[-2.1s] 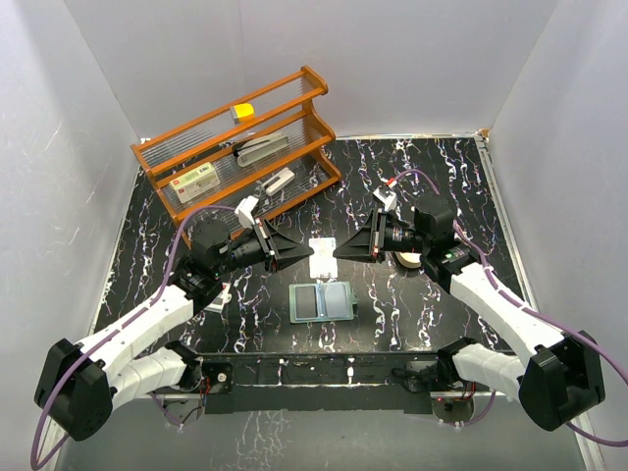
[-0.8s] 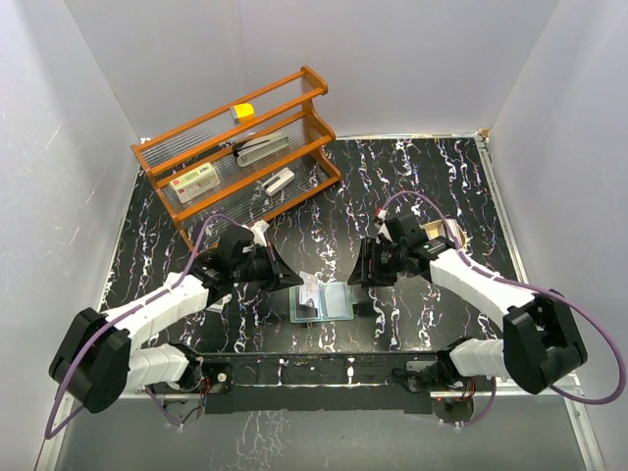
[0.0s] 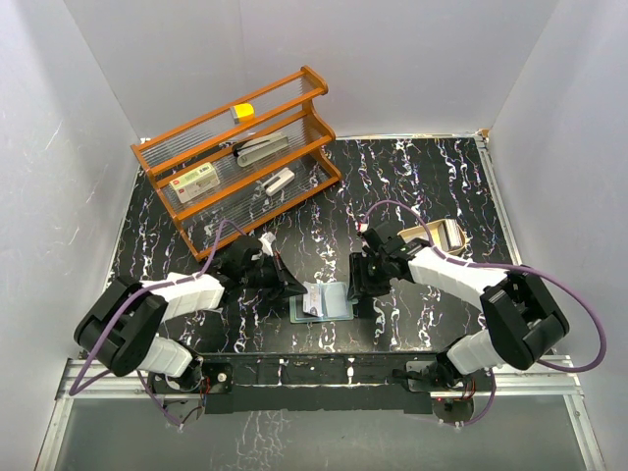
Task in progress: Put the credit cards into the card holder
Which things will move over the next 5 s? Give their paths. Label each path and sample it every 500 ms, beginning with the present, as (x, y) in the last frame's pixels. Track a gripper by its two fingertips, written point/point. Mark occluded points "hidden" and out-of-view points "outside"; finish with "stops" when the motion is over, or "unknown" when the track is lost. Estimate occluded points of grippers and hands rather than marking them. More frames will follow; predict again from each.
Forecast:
white credit card: (312, 299) (313, 300) (314, 302) (315, 303) (316, 302) (317, 302) (316, 303) (317, 302) (320, 301) stops
robot's left gripper: (306, 290)/(306, 290) (307, 293)/(308, 292) (308, 295)/(308, 295) (307, 296)/(308, 296) (308, 296)/(309, 295) (309, 295)/(310, 295) (308, 297)/(308, 296) (308, 296)/(309, 296) (312, 293)/(312, 293) (318, 293)/(318, 293) (313, 295)/(320, 289)

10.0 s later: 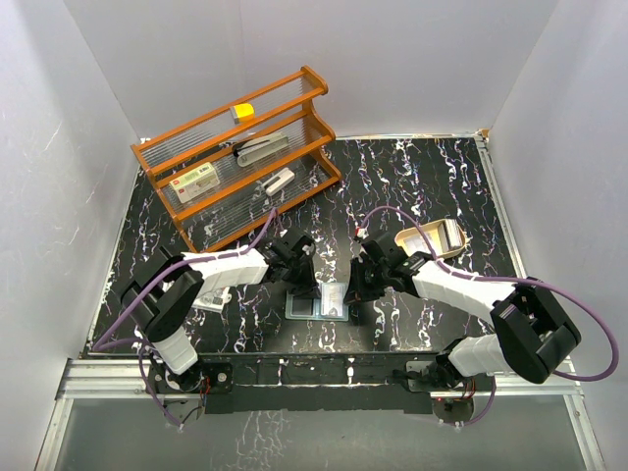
robot's left gripper: (319, 296)/(320, 296) (320, 298)/(321, 298) (315, 291)/(320, 289) (280, 295)/(301, 287) (281, 301)/(302, 292) (294, 300)/(310, 290) (309, 291)/(316, 284) (310, 296)/(313, 293) stops
robot's right gripper: (345, 301)/(347, 301) (337, 300)/(339, 300) (340, 301)/(342, 301) (341, 302)/(343, 302) (341, 303)/(343, 303) (340, 306)/(342, 306) (333, 305)/(334, 305) (331, 294)/(334, 293) (335, 292)/(339, 291) (331, 286)/(339, 285) (324, 284)/(335, 284)

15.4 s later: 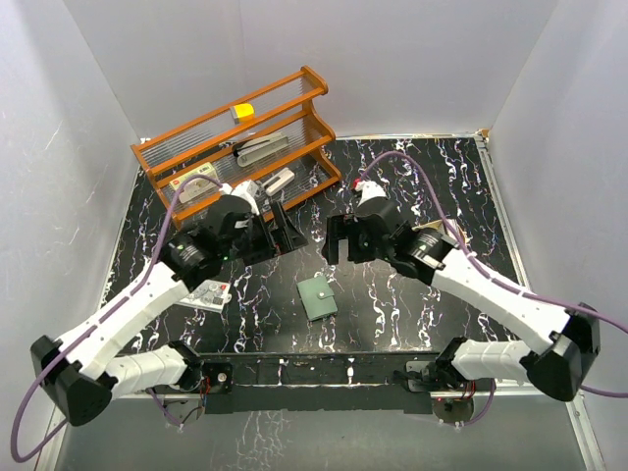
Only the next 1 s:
robot's left gripper: (276, 251)/(307, 241) (254, 250)/(281, 239) (254, 257)/(280, 246)
robot's right gripper: (323, 251)/(358, 246) (333, 240)/(368, 238) (334, 249)/(368, 249)

